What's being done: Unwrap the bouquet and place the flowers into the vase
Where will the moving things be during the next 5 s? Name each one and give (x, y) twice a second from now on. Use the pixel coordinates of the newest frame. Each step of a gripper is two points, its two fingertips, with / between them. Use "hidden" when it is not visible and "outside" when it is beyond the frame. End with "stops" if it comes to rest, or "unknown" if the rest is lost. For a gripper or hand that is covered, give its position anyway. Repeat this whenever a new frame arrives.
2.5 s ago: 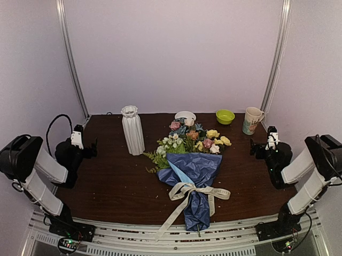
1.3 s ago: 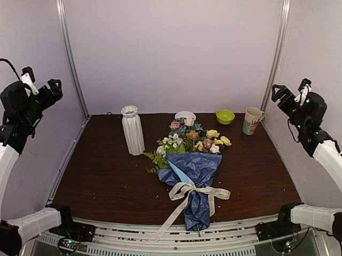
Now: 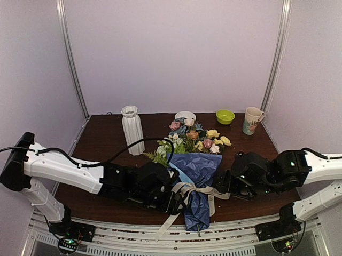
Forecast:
cream printed ribbon: (192, 198) (192, 198) (191, 198) (191, 198) (190, 198) (189, 198) (189, 198) (183, 189) (162, 166) (145, 149) (158, 169)
blue wrapping paper: (193, 182) (193, 182) (193, 182) (193, 182) (193, 182) (192, 183) (192, 183) (194, 183) (192, 181) (184, 178) (186, 183)
bunch of artificial flowers: (187, 149) (187, 149) (187, 149) (187, 149) (187, 149) (187, 149) (187, 149) (187, 149) (184, 149) (171, 151) (169, 155)
left gripper: (185, 197)/(182, 210) (194, 198)/(191, 211) (185, 194)/(181, 206) (184, 198)/(179, 211) (184, 201)/(178, 214) (186, 200)/(180, 213) (187, 199)/(181, 209) (160, 176)/(158, 178) (103, 113)/(103, 116) (71, 72)/(75, 76) (84, 78)/(90, 87)
right gripper: (217, 183)/(219, 192) (224, 187)/(228, 192) (215, 188)/(219, 193) (208, 194)/(213, 199) (202, 200)/(208, 205) (202, 204)/(206, 208) (202, 207)/(205, 210) (206, 207)/(208, 209) (206, 205)/(208, 208) (205, 201)/(206, 203) (209, 197)/(212, 200)

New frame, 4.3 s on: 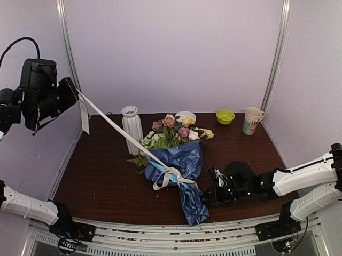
cream printed ribbon: (139, 146) (155, 161) (164, 187) (168, 198) (168, 198) (167, 197) (167, 193) stops
blue wrapping paper: (182, 175) (187, 182) (186, 183) (185, 183) (185, 183) (185, 180) (189, 173) (190, 170) stops
bunch of artificial flowers: (172, 147) (169, 155) (169, 155) (169, 155) (169, 155) (170, 152) (174, 146) stops
left gripper: (76, 90)/(77, 92) (74, 62)/(80, 70) (106, 111)/(111, 121) (144, 155)/(145, 165) (174, 184)/(171, 192) (169, 180)/(168, 184) (175, 164)/(174, 167) (183, 161)/(181, 169) (189, 171)/(187, 182) (190, 177)/(188, 188) (181, 164)/(180, 173)
right gripper: (201, 198)/(203, 201) (209, 201)/(212, 204) (209, 188)/(214, 192) (208, 176)/(213, 181) (203, 167)/(208, 172) (198, 167)/(201, 170) (203, 170)/(206, 175) (208, 174)/(213, 179) (208, 176)/(214, 182) (205, 177)/(210, 182) (200, 175)/(203, 178)

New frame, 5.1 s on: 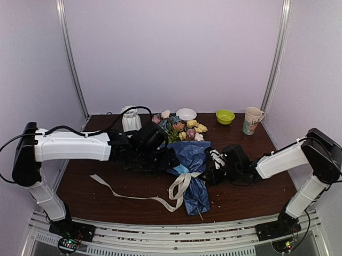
cream printed ribbon: (167, 192) (168, 191) (176, 187) (191, 171) (193, 171) (190, 175) stops
left gripper: (177, 158)/(177, 166) (184, 157)/(184, 165) (181, 162)/(178, 170) (179, 162)/(176, 170) (178, 162)/(175, 170) (178, 162)/(175, 170) (179, 148)/(177, 157) (187, 150)/(184, 160) (194, 163)/(188, 172) (193, 168)/(187, 175) (189, 173)/(186, 175)
right gripper: (200, 175)/(201, 178) (203, 173)/(205, 175) (213, 160)/(214, 162) (248, 102)/(249, 104) (265, 69)/(264, 76) (275, 42)/(272, 57) (251, 86)/(254, 103) (226, 148)/(234, 160) (227, 161)/(237, 172) (230, 163)/(239, 173) (230, 163)/(239, 174)

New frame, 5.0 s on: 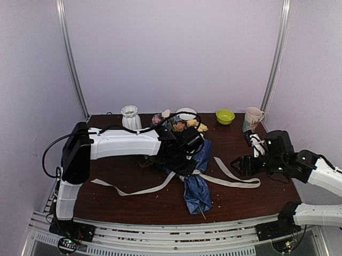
cream printed ribbon: (189, 177) (185, 176) (180, 172) (147, 148) (114, 124) (101, 154) (107, 175) stops
blue wrapping paper: (190, 169) (190, 169) (189, 168) (184, 169) (180, 170) (180, 170) (180, 170) (180, 170) (180, 170) (180, 169) (184, 166)
left gripper: (189, 173)/(186, 175) (183, 166)/(181, 169) (168, 142)/(166, 145) (119, 94)/(119, 96) (70, 45)/(71, 47) (83, 85)/(84, 87) (92, 104)/(100, 117) (112, 103)/(119, 115) (138, 127)/(140, 137) (164, 150)/(161, 157) (177, 141)/(175, 144)
right gripper: (230, 163)/(239, 174) (224, 165)/(234, 175) (217, 172)/(225, 180) (221, 164)/(230, 175) (226, 157)/(235, 170) (227, 155)/(235, 169) (225, 156)/(234, 170) (219, 145)/(229, 159) (226, 147)/(235, 161) (234, 149)/(242, 163) (235, 149)/(242, 164)

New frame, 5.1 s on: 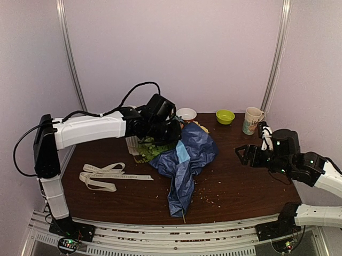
blue wrapping paper: (185, 165) (186, 178) (188, 174) (183, 168) (180, 168) (179, 169) (186, 172) (192, 174) (197, 176) stops
left gripper: (180, 138)/(178, 140) (218, 166)/(216, 168) (223, 145)/(219, 151) (190, 118)/(192, 127) (156, 123)/(158, 133) (139, 126)/(141, 134) (152, 131)/(153, 140) (166, 136)/(165, 145) (189, 140)/(184, 149) (199, 144)/(190, 151) (194, 147)/(185, 152)
right gripper: (235, 149)/(243, 164) (241, 142)/(248, 159) (246, 140)/(252, 157) (224, 144)/(230, 158) (194, 153)/(200, 163) (169, 166)/(173, 172) (192, 169)/(195, 173) (218, 171)/(219, 174) (234, 177)/(234, 179) (238, 181)/(238, 184) (238, 181)/(238, 184)

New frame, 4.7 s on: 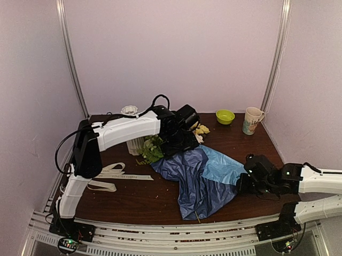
blue wrapping paper: (199, 177) (199, 177) (199, 177) (199, 176) (191, 178) (181, 181) (181, 180) (181, 182) (181, 184) (182, 185) (183, 187)
left gripper: (196, 146)/(185, 152) (193, 147)/(185, 151) (190, 148)/(185, 151) (183, 146)/(181, 148) (146, 160)/(144, 163) (118, 184)/(117, 186) (117, 184)/(116, 187) (111, 152)/(113, 161) (128, 169)/(124, 176) (147, 189)/(136, 193) (159, 203)/(144, 204)
right gripper: (238, 181)/(238, 184) (237, 181)/(237, 184) (236, 181)/(236, 184) (236, 181)/(236, 183) (239, 177)/(239, 180) (238, 178)/(238, 180) (240, 178)/(240, 181) (232, 173)/(236, 180) (228, 177)/(234, 183) (224, 181)/(232, 185) (222, 184)/(231, 187)

